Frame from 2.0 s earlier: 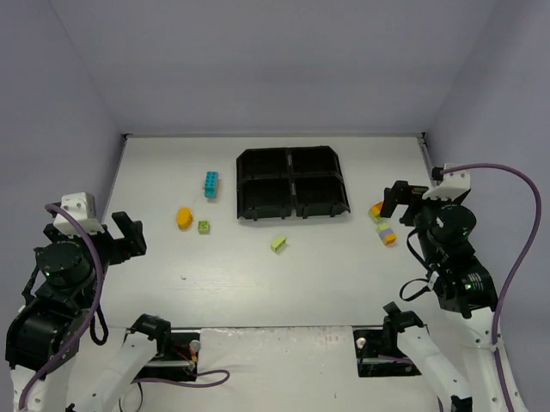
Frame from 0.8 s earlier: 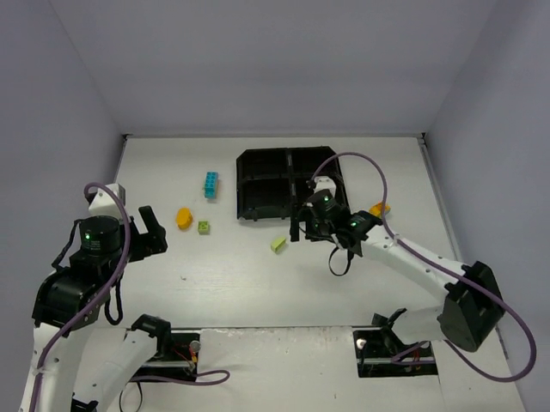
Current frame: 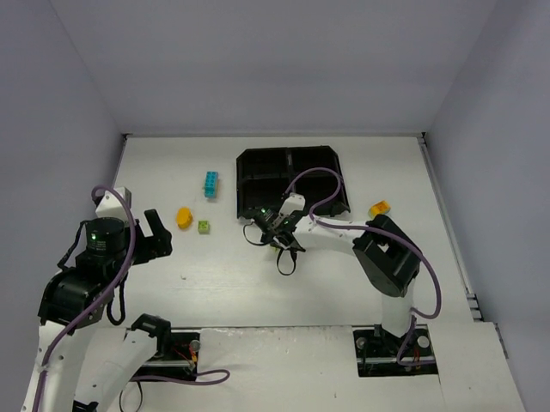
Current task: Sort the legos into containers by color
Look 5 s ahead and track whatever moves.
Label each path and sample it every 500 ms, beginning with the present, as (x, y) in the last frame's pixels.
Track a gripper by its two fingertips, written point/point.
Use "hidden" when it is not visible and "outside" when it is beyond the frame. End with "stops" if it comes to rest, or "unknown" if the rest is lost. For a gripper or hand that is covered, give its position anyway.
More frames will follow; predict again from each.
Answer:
lime green oblong brick: (278, 244) hidden (324, 181) (316, 192) (311, 200) stops
lime green square brick: (204, 227) (204, 227) (204, 227) (204, 227) (204, 227) (204, 226) (208, 221) hidden (307, 197) stops
robot's left gripper: (135, 241)/(169, 233) (140, 239)/(174, 232) (151, 235)/(184, 228) (159, 233)/(191, 226) (182, 227)/(209, 221) (195, 231)/(217, 228) (211, 218)/(218, 218) (291, 167)/(298, 169) (297, 186)/(315, 190) (270, 172)/(293, 175) (177, 212)/(203, 206)
robot's right gripper: (271, 239)/(288, 243) (283, 220)/(289, 221) (319, 172)/(326, 173) (304, 178)/(326, 177) (329, 174)/(356, 173) (342, 199)/(369, 201) (346, 203)/(374, 204) (350, 204)/(379, 206) (353, 205)/(382, 208) (350, 208)/(380, 209) (338, 215)/(366, 212)

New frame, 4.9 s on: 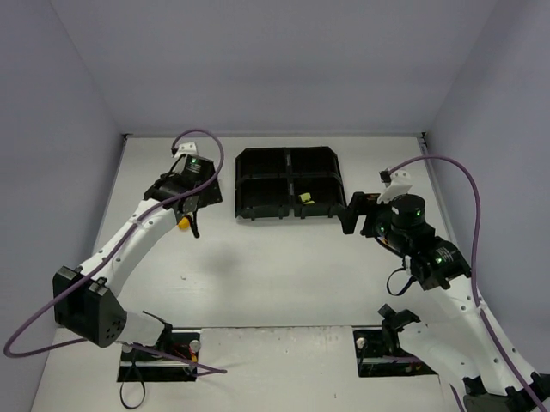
orange oval brick: (185, 220) (186, 218) (193, 212) (223, 193) (255, 182) (254, 199) (254, 203) stops
robot's left gripper: (185, 202)/(212, 195) (167, 223)/(192, 219) (179, 221)/(189, 220) (232, 180)/(243, 182) (247, 183)/(256, 187) (245, 179)/(260, 186) (237, 173)/(259, 179) (217, 180)/(243, 183) (211, 193)/(237, 197) stops
robot's right gripper: (340, 213)/(368, 212) (333, 222)/(361, 220) (333, 226)/(361, 225) (335, 225)/(363, 224) (342, 220)/(372, 223) (351, 217)/(382, 224) (371, 214)/(401, 228) (371, 219)/(400, 233) (368, 226)/(397, 236) (359, 230)/(380, 237) (369, 232)/(378, 235)

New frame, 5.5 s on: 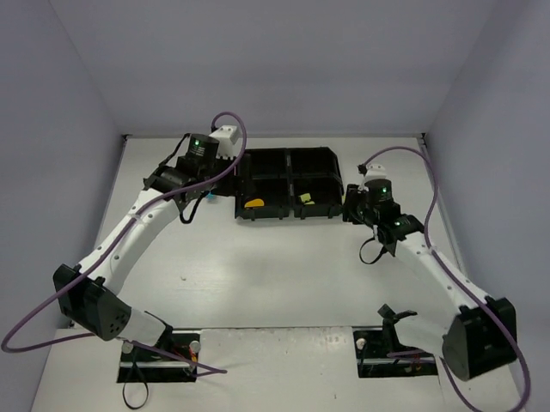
lime green square brick: hidden (330, 188) (325, 186) hidden hidden hidden hidden (313, 193) hidden hidden (302, 194)
lavender square brick: hidden (330, 195) (329, 194) (327, 195) (325, 197) (323, 197) (322, 203) (325, 210) (328, 212) stops
robot's left gripper: (229, 185)/(253, 188) (278, 179)/(298, 180) (308, 190)/(325, 192) (318, 189)/(329, 192) (321, 186)/(331, 188) (322, 185)/(329, 186) (320, 190)/(327, 191) (319, 193)/(326, 194) (314, 167)/(321, 169) (314, 179)/(321, 181) (306, 183)/(320, 188)
robot's right gripper: (345, 208)/(355, 208) (325, 200)/(334, 195) (321, 199)/(329, 192) (319, 202)/(327, 195) (319, 202)/(326, 195) (318, 202)/(326, 195) (318, 209)/(326, 202) (318, 213)/(326, 206) (324, 219)/(332, 214) (326, 217)/(335, 213) (328, 218)/(337, 214)

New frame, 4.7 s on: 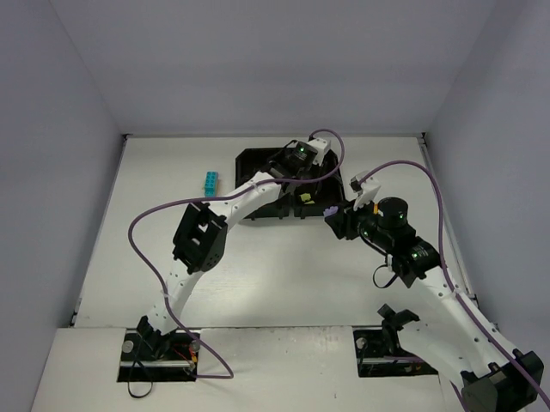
lavender square brick: (331, 211) (332, 212) (329, 208) (321, 204) (319, 203) (317, 203) (316, 203) (315, 204) (322, 267) (351, 305) (351, 306)
orange square brick: hidden hidden hidden hidden hidden hidden hidden hidden (319, 272) (343, 307) (344, 309)
robot's left gripper: (311, 185)/(318, 188) (304, 183)/(322, 189) (292, 169)/(311, 172) (302, 186)/(318, 187) (312, 193)/(325, 195) (314, 197)/(324, 199) (317, 199)/(322, 200) (316, 200)/(321, 201) (316, 197)/(317, 197) (285, 206)/(300, 210) (294, 230)/(308, 242)
robot's right gripper: (327, 217)/(335, 213) (329, 218)/(337, 214) (326, 215)/(334, 209) (317, 210)/(325, 203) (315, 208)/(322, 202) (314, 207)/(321, 200) (313, 208)/(322, 199) (312, 208)/(325, 196) (312, 208)/(325, 196) (318, 222)/(336, 215) (362, 214)/(383, 226)

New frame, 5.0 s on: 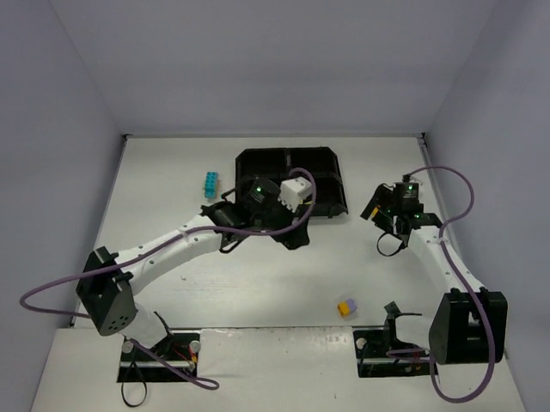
lavender square brick: (351, 306) (351, 306) (351, 306) hidden hidden hidden hidden hidden (304, 215) stops
orange square brick: (344, 309) (344, 309) (344, 309) hidden hidden hidden hidden hidden (298, 218) (298, 215) (297, 211)
robot's left gripper: (294, 230)/(309, 242) (328, 278)/(340, 294) (334, 296)/(345, 314) (334, 298)/(346, 316) (337, 299)/(347, 314) (341, 303)/(345, 310) (317, 259)/(323, 266) (294, 224)/(299, 231) (295, 219)/(300, 226) (294, 213)/(299, 219) (298, 209)/(303, 216)
robot's right gripper: (362, 214)/(383, 226) (379, 204)/(396, 221) (377, 207)/(394, 224) (375, 209)/(392, 226) (374, 211)/(392, 227) (374, 212)/(391, 228) (355, 212)/(369, 225) (315, 204)/(326, 212) (303, 205)/(313, 211) (300, 206)/(307, 209) (301, 207)/(305, 208)

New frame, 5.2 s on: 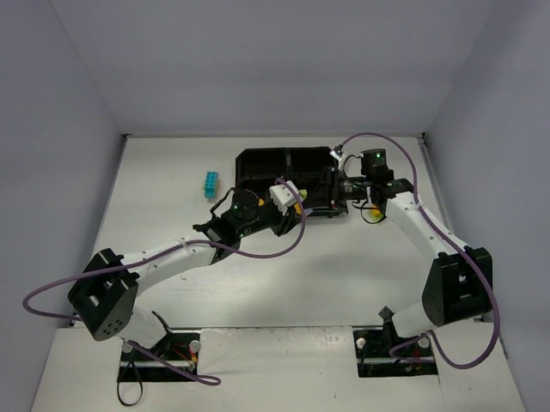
lavender square brick: (307, 211) (317, 201) (329, 191) hidden (311, 157) (305, 163) (300, 169) stops
orange square brick: (297, 209) (288, 208) (271, 180) (277, 189) (280, 193) stops
orange and lime brick stack: (379, 210) (379, 210) (379, 210) (379, 210) (379, 210) (379, 210) (379, 210) (379, 210) (379, 210) (375, 199) (372, 190)
robot's left gripper: (299, 209)/(304, 216) (287, 217)/(292, 223) (263, 180)/(270, 183) (253, 191)/(266, 193) (243, 187)/(265, 188) (219, 199)/(244, 200) (219, 204)/(245, 204) (218, 211)/(244, 211) (218, 211)/(243, 211) (219, 211)/(244, 212) (244, 205)/(267, 208)
robot's right gripper: (301, 206)/(305, 208) (314, 198)/(318, 200) (326, 189)/(331, 191) (340, 165)/(347, 166) (316, 150)/(324, 150) (304, 155)/(323, 153) (365, 173)/(384, 182) (376, 199)/(390, 209) (376, 204)/(386, 212) (375, 204)/(383, 210) (363, 160)/(370, 165)

